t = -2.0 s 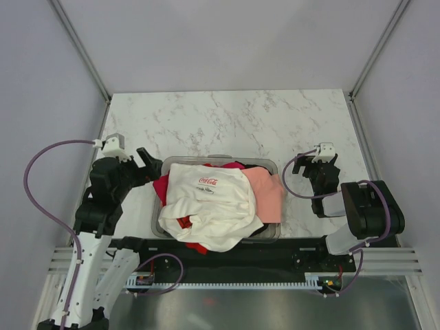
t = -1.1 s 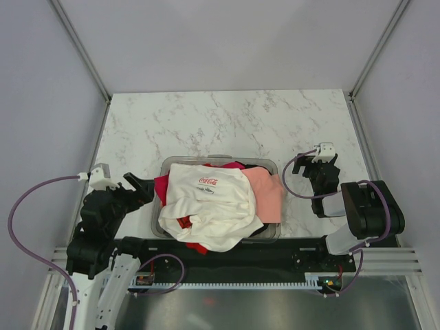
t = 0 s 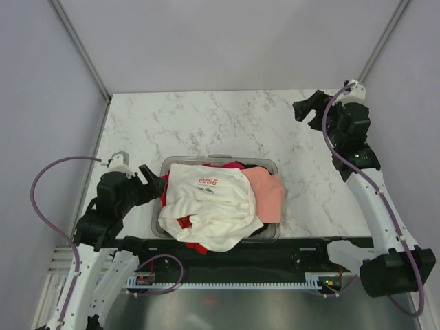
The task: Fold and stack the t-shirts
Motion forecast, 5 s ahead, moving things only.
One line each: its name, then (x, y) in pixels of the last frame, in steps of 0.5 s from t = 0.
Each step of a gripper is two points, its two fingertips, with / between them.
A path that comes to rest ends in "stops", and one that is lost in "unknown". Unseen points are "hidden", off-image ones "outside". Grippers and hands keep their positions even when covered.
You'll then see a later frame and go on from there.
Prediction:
white Coca-Cola t-shirt: (210, 205) (210, 205) (210, 205) (230, 192) (284, 158) (314, 191) (291, 172) (282, 187) (278, 194) stops
clear plastic bin of clothes: (217, 199) (217, 199) (217, 199) (217, 199) (217, 199) (212, 185) (157, 152) (138, 141) stops
robot's left gripper: (147, 187)/(165, 180) (143, 186)/(162, 179) (144, 186)/(161, 179) (144, 186)/(161, 180) (151, 186)/(170, 178) (166, 178)/(166, 178) (107, 180)/(107, 180) (101, 179)/(99, 166) (111, 151)/(115, 138) (229, 151)/(241, 150) (249, 163)/(259, 164)
robot's right gripper: (294, 105)/(315, 111) (244, 185)/(263, 186) (243, 198)/(255, 198) (248, 195)/(248, 195) (372, 97)/(372, 97) (394, 124)/(394, 124) (350, 134)/(350, 134) (322, 177)/(322, 177) (307, 209)/(307, 209) (300, 215)/(300, 215) (300, 219)/(300, 219)

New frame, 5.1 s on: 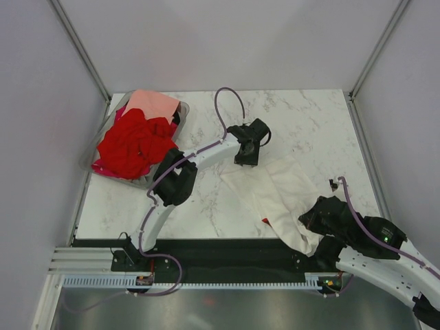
white Coca-Cola t-shirt: (276, 195) (276, 195) (277, 196) (261, 177) (245, 171) (239, 184) (238, 183) (236, 177) (235, 174) (235, 178) (236, 178)
robot's left gripper: (243, 165)/(252, 166) (243, 169)/(248, 169) (246, 168)/(246, 168) (197, 130)/(197, 130) (165, 178)/(165, 178) (167, 202)/(167, 202) (169, 200)/(169, 200) (160, 175)/(160, 175) (166, 203)/(166, 203) stops
robot's right gripper: (300, 219)/(300, 219) (299, 219)/(299, 219) (299, 219)/(299, 219) (293, 170)/(293, 170) (321, 154)/(330, 158) (292, 202)/(311, 213) (288, 221)/(291, 223) (297, 152)/(311, 160) (292, 188)/(307, 195) (290, 210)/(298, 214) (291, 195)/(300, 199)

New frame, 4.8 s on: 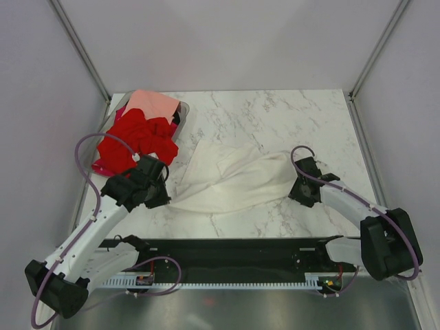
white Coca-Cola t-shirt: (235, 178) (239, 178) (234, 175) (246, 171) (264, 188) (260, 186) (260, 177) stops
robot's left gripper: (168, 201)/(168, 201) (168, 201)/(168, 201) (167, 194)/(167, 194) (148, 135)/(148, 135) (107, 132)/(107, 132) (172, 96)/(176, 93) (167, 146)/(182, 138) (161, 182)/(175, 178) stops
robot's right gripper: (292, 198)/(301, 203) (295, 192)/(295, 192) (297, 175)/(297, 175) (334, 130)/(334, 130) outside (317, 85)/(334, 94) (314, 135)/(336, 149) (303, 144)/(317, 153) (299, 138)/(308, 144) (303, 141)/(304, 142) (306, 131)/(313, 135)

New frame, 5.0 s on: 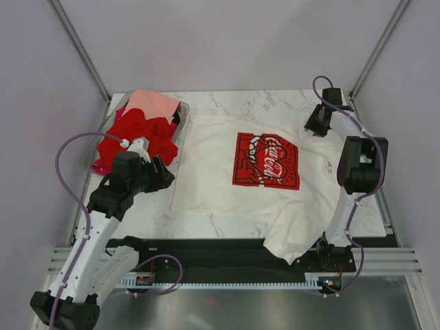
white Coca-Cola t-shirt: (260, 174) (260, 174) (260, 174) (260, 174) (260, 174) (261, 173) (262, 171) (262, 171) (263, 165) (264, 154) (265, 148)
robot's left gripper: (160, 179)/(173, 176) (161, 179)/(174, 176) (161, 179)/(174, 176) (161, 179)/(174, 176) (161, 179)/(174, 176) (162, 179)/(175, 177) (163, 180)/(176, 177) (188, 177)/(201, 175) (199, 168)/(209, 166) (194, 145)/(203, 141) (188, 158)/(200, 154)
robot's right gripper: (307, 130)/(314, 134) (312, 127)/(321, 132) (312, 132)/(321, 136) (314, 135)/(316, 137) (314, 135)/(314, 135) (301, 105)/(301, 105) (289, 94)/(292, 110) (293, 121)/(310, 134) (294, 148)/(312, 157) (289, 118)/(307, 126) (307, 124)/(328, 133)

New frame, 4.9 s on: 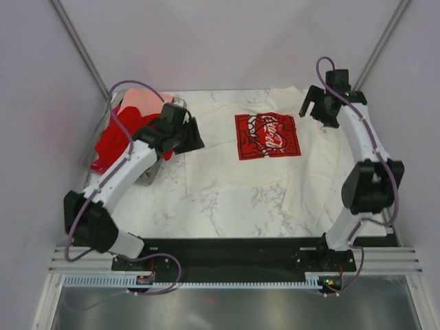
robot's left gripper: (191, 149)/(203, 146) (178, 197)/(190, 193) (187, 197)/(190, 196) (194, 186)/(194, 186) (195, 183)/(195, 183) (187, 181)/(187, 181) (179, 194)/(187, 191) (182, 198)/(188, 196) (180, 191)/(190, 188) (183, 194)/(190, 191) (188, 191)/(188, 191)
robot's right gripper: (302, 117)/(324, 125) (303, 186)/(323, 199) (308, 191)/(327, 206) (302, 206)/(319, 221) (311, 211)/(311, 211) (317, 200)/(317, 200) (333, 193)/(333, 193) (331, 197)/(331, 197) (329, 197)/(329, 197) (328, 196)/(328, 196) (325, 197)/(325, 197)

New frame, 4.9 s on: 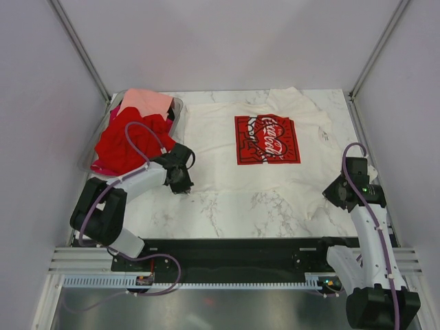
white Coca-Cola t-shirt: (266, 148) (263, 148) (260, 137) (260, 133) stops
clear plastic bin of clothes: (133, 137) (133, 137) (133, 137) (133, 137) (133, 137) (133, 137) (133, 137) (129, 136) (118, 135) (114, 134) (114, 134)
robot's left gripper: (188, 191)/(188, 191) (185, 180)/(185, 180) (183, 156)/(183, 156) (183, 149)/(183, 149) (174, 147)/(185, 141) (178, 168)/(189, 162) (183, 170)/(193, 164) (190, 144)/(200, 138) (159, 126)/(168, 118) (180, 173)/(191, 168) (179, 170)/(190, 166)
robot's right gripper: (326, 196)/(326, 196) (324, 175)/(324, 175) (319, 134)/(319, 134) (316, 115)/(316, 115) (322, 126)/(338, 137) (324, 157)/(337, 168) (321, 157)/(332, 167) (320, 157)/(330, 167) (321, 154)/(332, 164) (327, 159)/(338, 169) (326, 160)/(336, 169)

